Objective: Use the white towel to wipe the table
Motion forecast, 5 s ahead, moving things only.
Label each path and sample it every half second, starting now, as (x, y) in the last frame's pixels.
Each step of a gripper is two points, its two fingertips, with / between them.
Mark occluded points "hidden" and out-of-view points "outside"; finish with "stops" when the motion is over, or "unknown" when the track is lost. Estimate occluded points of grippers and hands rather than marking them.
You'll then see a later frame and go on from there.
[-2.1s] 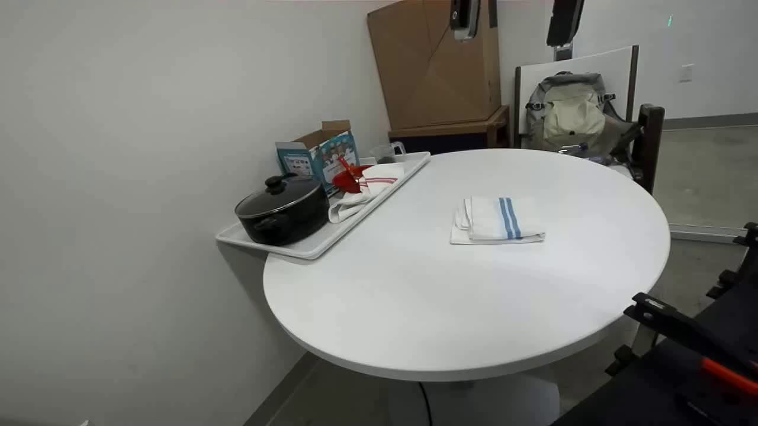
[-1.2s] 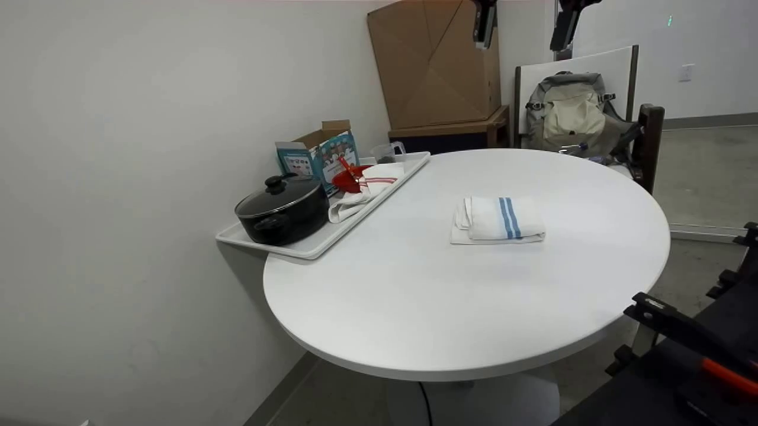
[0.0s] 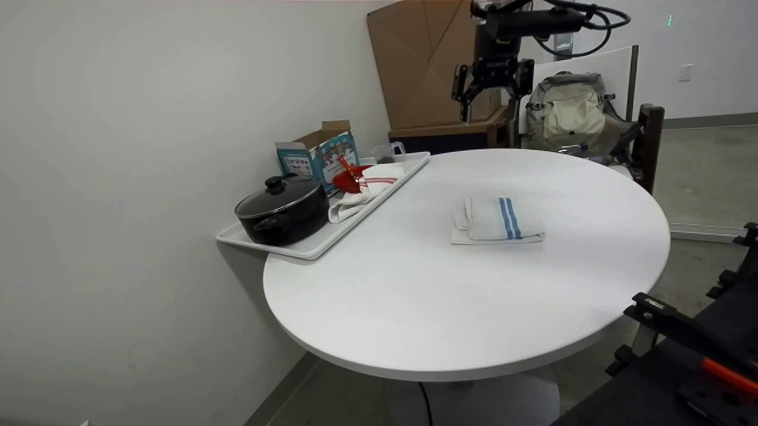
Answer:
white towel with blue stripes: (496, 221) (496, 221) (496, 221) (496, 220) (496, 219) (506, 216) (533, 205) (561, 196) (579, 186) (549, 199) (506, 235)
gripper: (510, 119)/(469, 125) (501, 164)/(464, 172) (505, 197)/(471, 208) (508, 217)/(484, 227) (496, 217)/(491, 219) (500, 216)/(498, 217) (533, 204)/(530, 205) (561, 196)/(558, 197) (585, 181)/(582, 181) (546, 200)/(544, 201) (474, 240)/(472, 242)

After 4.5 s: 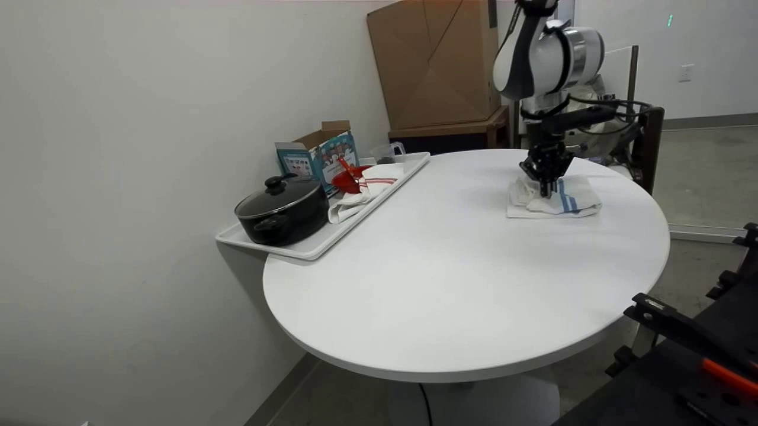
white towel with blue stripes: (552, 196) (509, 233) (466, 269) (437, 295) (436, 283) (442, 249) (458, 221) (458, 227) (445, 261) (423, 290) (399, 313)
gripper: (551, 197)/(549, 198) (478, 237)/(475, 238) (443, 277)/(441, 279) (434, 288)/(433, 290) (434, 284)/(432, 287) (441, 243)/(440, 245) (455, 210)/(453, 211) (472, 215)/(470, 217) (452, 250)/(451, 251) (422, 284)/(421, 287) (396, 305)/(395, 309)

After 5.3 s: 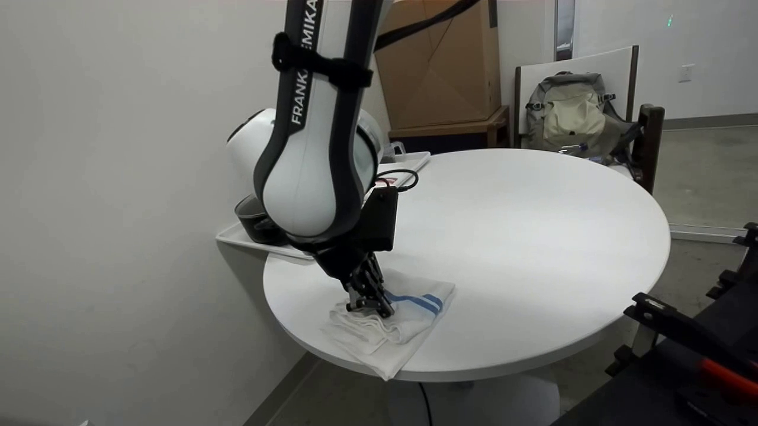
white towel with blue stripes: (388, 322) (406, 330) (454, 306) (504, 281) (540, 255) (563, 231) (582, 207) (564, 192) (546, 176) (537, 173) (517, 175)
gripper: (389, 311)/(388, 315) (405, 317)/(405, 320) (460, 317)/(459, 320) (504, 285)/(504, 288) (549, 234)/(549, 237) (576, 215)/(575, 217) (585, 203)/(583, 205) (581, 176)/(579, 176) (549, 168)/(546, 168) (544, 172)/(541, 173) (524, 172)/(522, 172)

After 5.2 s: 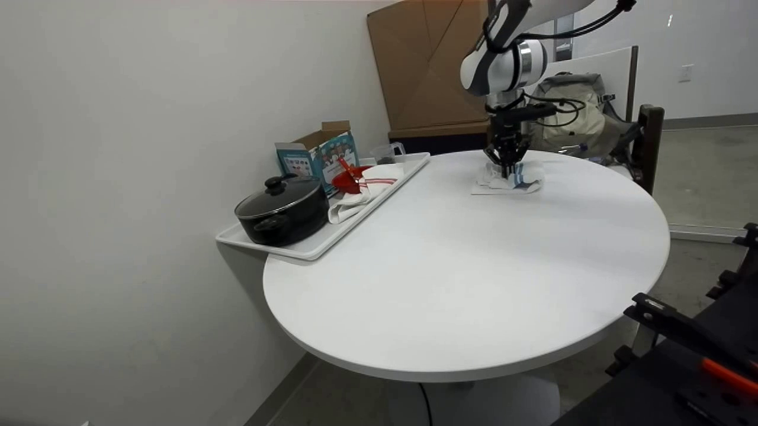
white towel with blue stripes: (507, 176) (477, 193) (445, 225) (430, 281) (438, 340) (479, 339) (493, 283) (520, 237) (533, 225) (540, 249) (546, 257)
gripper: (513, 178)/(511, 179) (479, 193)/(477, 194) (444, 221)/(442, 222) (428, 268)/(426, 270) (431, 327)/(430, 330) (472, 307)/(472, 311) (491, 220)/(491, 223) (516, 183)/(515, 186) (530, 178)/(529, 180) (528, 232)/(527, 234) (538, 241)/(537, 242)

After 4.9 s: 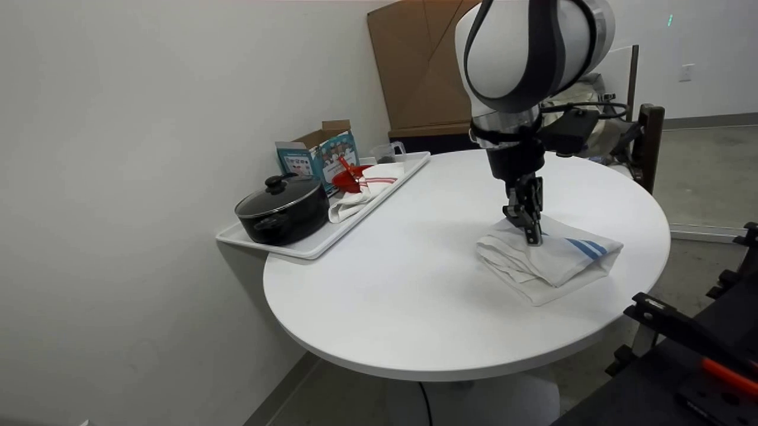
white towel with blue stripes: (546, 257) (547, 258) (547, 257) (549, 260) (546, 243) (536, 219) (528, 201) (531, 207) (524, 230) (494, 262) (465, 259)
gripper: (536, 242)/(535, 244) (544, 232)/(539, 239) (540, 234)/(539, 235) (546, 247)/(546, 249) (539, 236)/(540, 238) (528, 202)/(528, 205) (527, 179)/(527, 181) (536, 198)/(536, 200) (530, 220)/(530, 223) (497, 251)/(497, 254) (463, 249)/(463, 252)

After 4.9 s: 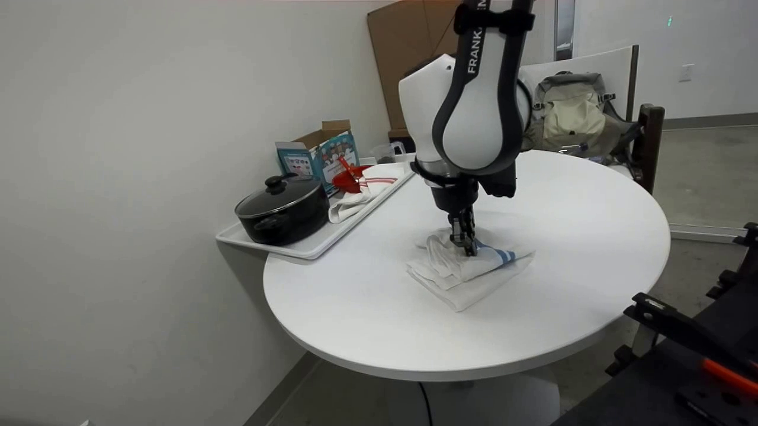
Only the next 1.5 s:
white towel with blue stripes: (467, 266) (460, 239) (473, 226) (477, 222)
gripper: (471, 253)/(470, 256) (465, 219)/(464, 221) (512, 195)/(504, 204) (514, 174)/(488, 179)

